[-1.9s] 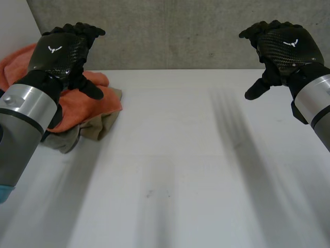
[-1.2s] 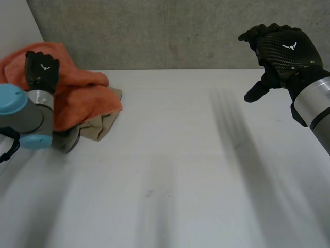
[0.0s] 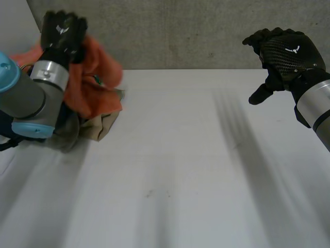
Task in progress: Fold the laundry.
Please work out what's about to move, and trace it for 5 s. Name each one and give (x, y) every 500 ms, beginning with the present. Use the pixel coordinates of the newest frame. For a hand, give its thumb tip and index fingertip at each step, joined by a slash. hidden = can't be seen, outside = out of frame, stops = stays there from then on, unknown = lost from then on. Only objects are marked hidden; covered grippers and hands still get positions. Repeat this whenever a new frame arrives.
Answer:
orange towel: (75, 75) (209, 154) (209, 154) (209, 154) (206, 149) (196, 138) (185, 128) (184, 124) (195, 133) (203, 139) (202, 137)
left robot hand: (80, 58)/(85, 28) (179, 136)/(199, 79) (138, 129)/(155, 90) (134, 119)/(146, 92) (127, 89)/(136, 67) (121, 53)/(129, 29) (116, 31)/(125, 4) (114, 35)/(125, 12) (113, 87)/(124, 60) (111, 128)/(122, 98) (110, 126)/(121, 96)
right robot hand: (252, 102)/(244, 43) (252, 100)/(244, 41) (253, 166)/(232, 121) (255, 185)/(236, 142) (257, 177)/(240, 148) (255, 147)/(238, 110) (240, 120)/(224, 80) (214, 117)/(205, 96) (244, 146)/(230, 116) (267, 170)/(250, 132) (269, 168)/(255, 137)

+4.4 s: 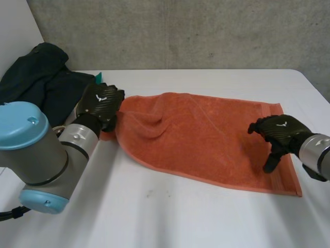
orange towel: (204, 139) (202, 137) (201, 135) (200, 133) (204, 152) (202, 149) (194, 131) (197, 134) (203, 105) (190, 27) (197, 125)
left robot hand: (111, 128)/(123, 98) (110, 126)/(121, 96) (109, 124)/(120, 95) (108, 122)/(118, 93) (98, 176)/(113, 145) (97, 183)/(112, 153) (102, 159)/(114, 131) (103, 151)/(114, 125) (100, 161)/(111, 136) outside (92, 163)/(103, 135)
right robot hand: (267, 170)/(250, 131) (268, 168)/(254, 136) (270, 167)/(259, 142) (271, 165)/(263, 147) (308, 189)/(291, 165) (311, 184)/(292, 159) (291, 160)/(275, 138) (294, 156)/(278, 135) (316, 172)/(298, 150) outside (311, 153)/(298, 134)

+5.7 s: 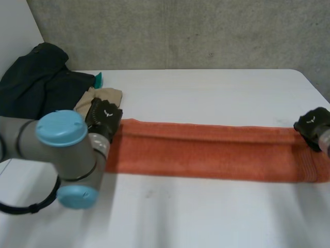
orange towel: (211, 151) (210, 145) (209, 145) (208, 144) (209, 143) (216, 141) (223, 142) (202, 147) (193, 148) (180, 148) (177, 148)
left robot hand: (112, 137)/(121, 114) (119, 110)/(128, 83) (117, 110)/(125, 80) (110, 112)/(120, 75) (105, 121)/(117, 78) (103, 127)/(116, 80) (107, 124)/(120, 73) (145, 123)/(162, 70) (144, 127)/(160, 74) (141, 121)/(152, 67) (152, 162)/(162, 116)
right robot hand: (315, 149)/(296, 127) (294, 118)/(285, 96) (290, 122)/(279, 94) (295, 128)/(284, 93) (309, 140)/(302, 111) (298, 136)/(288, 115) (249, 113)/(230, 87) (209, 148)/(189, 105) (225, 140)/(208, 112) (195, 147)/(180, 105) (199, 161)/(191, 124)

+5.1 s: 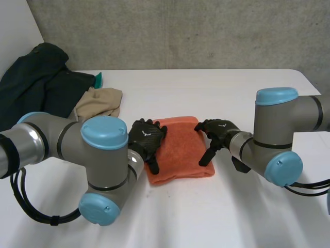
orange towel: (177, 148) (177, 148) (179, 146) (246, 119) (301, 106) (310, 104) stops
dark navy shorts: (40, 94) (40, 94) (40, 94) (40, 94) (40, 94) (40, 94) (41, 93) (42, 90) (120, 121) (217, 187) (217, 187)
left robot hand: (155, 172)/(165, 128) (161, 135)/(187, 82) (162, 133)/(192, 79) (162, 136)/(192, 82) (162, 139)/(191, 86) (162, 141)/(191, 89) (112, 107)/(129, 63) (39, 97)/(44, 77) (106, 93)/(123, 57) (168, 172)/(195, 122) (156, 206)/(170, 164)
right robot hand: (202, 164)/(196, 129) (215, 172)/(207, 130) (202, 164)/(197, 135) (260, 129)/(259, 107) (316, 119)/(318, 89) outside outside (289, 129)/(271, 84) (291, 127)/(273, 82) (270, 128)/(246, 87) (223, 134)/(200, 109)

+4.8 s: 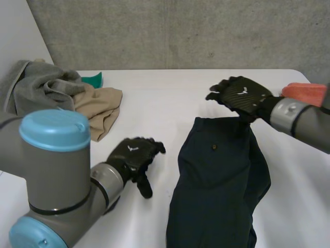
dark navy shorts: (217, 187) (217, 189) (196, 147) (192, 160) (192, 160) (191, 158) (190, 157) (181, 122) (151, 128) (158, 128) (173, 102)
left robot hand: (148, 196)/(164, 151) (168, 222)/(178, 184) (144, 71)/(152, 41) (144, 95)/(158, 50) (159, 196)/(172, 154) (171, 206)/(186, 168) (183, 215)/(200, 183) (162, 115)/(176, 72) (151, 73)/(163, 32) (160, 65)/(171, 30) (149, 42)/(162, 17)
right robot hand: (239, 132)/(207, 98) (199, 137)/(189, 126) (238, 36)/(227, 5) (235, 90)/(219, 45) (272, 146)/(244, 111) (265, 146)/(243, 117) (259, 146)/(241, 124) (278, 90)/(266, 70) (260, 106)/(248, 66) (250, 142)/(245, 104) (266, 103)/(260, 71)

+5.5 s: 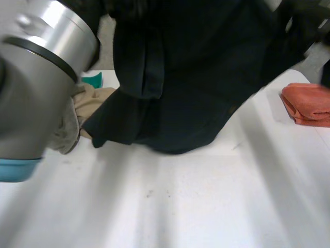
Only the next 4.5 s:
dark navy shorts: (188, 72) (182, 97) (177, 118) (176, 135) (175, 138) (174, 138) (173, 135) (173, 131) (185, 135) (189, 101)
left robot hand: (131, 16)/(147, 0) (123, 40)/(132, 16) (120, 79)/(127, 48) (123, 140)/(135, 105) (128, 197)/(140, 159) (120, 199)/(131, 169) (117, 175)/(128, 148) (117, 156)/(127, 129) (112, 167)/(128, 137) (120, 72)/(130, 47)
right robot hand: (287, 47)/(277, 18) (263, 52)/(254, 26) (248, 82)/(236, 53) (246, 149)/(228, 110) (244, 166)/(230, 133) (246, 163)/(232, 138) (244, 166)/(230, 140) (242, 164)/(228, 138) (269, 138)/(252, 114) (266, 72)/(255, 49)

